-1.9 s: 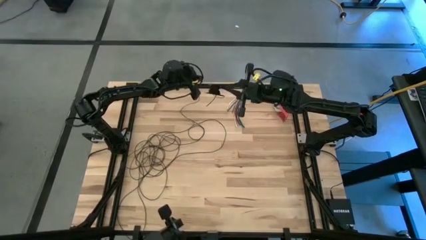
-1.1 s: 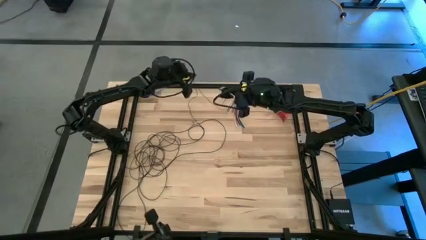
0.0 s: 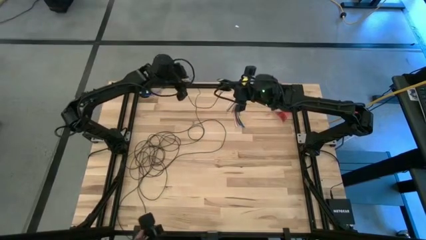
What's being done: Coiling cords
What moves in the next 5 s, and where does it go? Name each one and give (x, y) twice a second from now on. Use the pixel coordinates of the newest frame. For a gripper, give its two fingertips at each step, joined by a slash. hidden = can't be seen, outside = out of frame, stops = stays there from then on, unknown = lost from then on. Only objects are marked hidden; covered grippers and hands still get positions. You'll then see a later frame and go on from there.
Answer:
robot's left gripper: (187, 78)/(190, 83) (187, 72)/(189, 78) (213, 94)/(213, 101) (213, 98)/(213, 102) (214, 101)/(214, 101) (213, 96)/(213, 96) (212, 76)/(212, 77) (217, 81)/(217, 81) stops
robot's right gripper: (229, 83)/(229, 83) (229, 89)/(229, 89) (222, 100)/(222, 99) (220, 101)/(220, 101) (220, 99)/(220, 96) (241, 107)/(243, 102) (234, 107)/(237, 102) (233, 98)/(236, 94) (229, 103)/(232, 98) (222, 104)/(225, 100) (224, 103)/(225, 102)

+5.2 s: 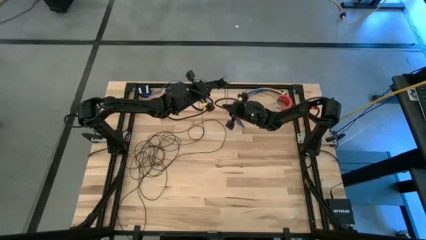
robot's left gripper: (217, 82)/(217, 82) (221, 84)/(221, 84) (220, 83)/(220, 83) (219, 85)/(219, 85) (219, 87)/(219, 87) (220, 90)/(220, 90) (220, 91)/(220, 91) (220, 91)/(220, 91) (220, 90)/(220, 90) (220, 91)/(220, 91) (222, 96)/(222, 96)
robot's right gripper: (223, 106)/(223, 106) (219, 105)/(220, 105) (208, 112)/(208, 112) (216, 107)/(216, 107) (214, 101)/(214, 100) (218, 93)/(218, 93) (232, 91)/(232, 91) (235, 92)/(235, 92) (229, 99)/(229, 99) (233, 111)/(233, 111) (244, 112)/(244, 112)

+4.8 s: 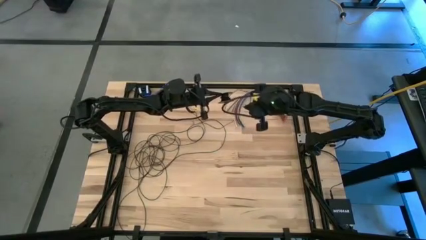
robot's right gripper: (245, 108)/(245, 108) (239, 117)/(239, 117) (225, 114)/(225, 113) (225, 114)/(225, 110) (242, 115)/(243, 108) (246, 109)/(248, 102) (238, 100)/(241, 93) (241, 96)/(242, 94) (238, 98)/(238, 97) (234, 97)/(234, 97) (239, 105)/(242, 99)

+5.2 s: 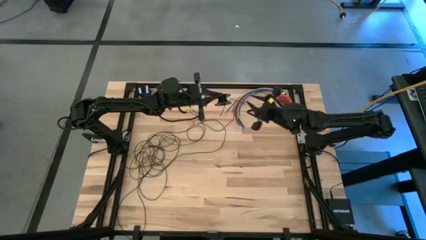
robot's left gripper: (222, 95)/(222, 95) (222, 95)/(222, 95) (222, 95)/(222, 95) (221, 97)/(221, 97) (221, 106)/(221, 106) (222, 113)/(222, 113) (222, 116)/(222, 116) (222, 114)/(222, 114) (223, 117)/(223, 117) (223, 117)/(223, 117) (214, 102)/(215, 108)
robot's right gripper: (247, 101)/(250, 96) (243, 107)/(246, 101) (242, 111)/(244, 104) (242, 112)/(244, 105) (240, 113)/(241, 106) (230, 115)/(232, 108) (228, 115)/(230, 109) (228, 120)/(229, 113) (227, 118)/(227, 114) (227, 115)/(227, 115) (233, 108)/(233, 107)

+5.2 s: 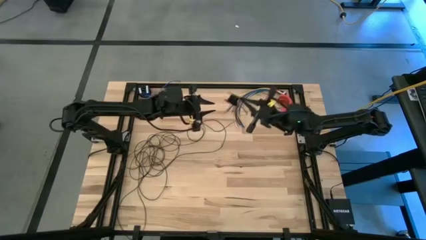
robot's left gripper: (214, 104)/(215, 110) (236, 107)/(237, 113) (246, 110)/(247, 115) (249, 111)/(250, 114) (235, 103)/(235, 103) (231, 108)/(231, 109) (237, 110)/(238, 114) (248, 108)/(249, 115) (250, 109)/(250, 114) (246, 108)/(246, 108) (229, 99)/(229, 99)

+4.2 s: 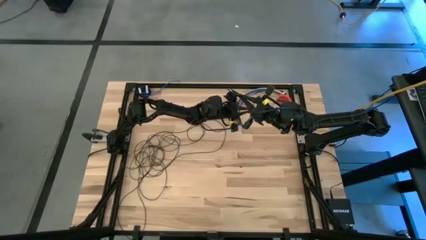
robot's left gripper: (250, 111)/(250, 112) (239, 105)/(239, 105) (222, 95)/(222, 95) (217, 90)/(217, 90) (226, 101)/(226, 102) (231, 106)/(231, 106) (232, 108)/(232, 108) (223, 100)/(223, 100) stops
robot's right gripper: (239, 95)/(239, 95) (239, 96)/(239, 96) (239, 102)/(239, 102) (244, 104)/(244, 104) (240, 98)/(240, 98) (235, 96)/(235, 96) stops

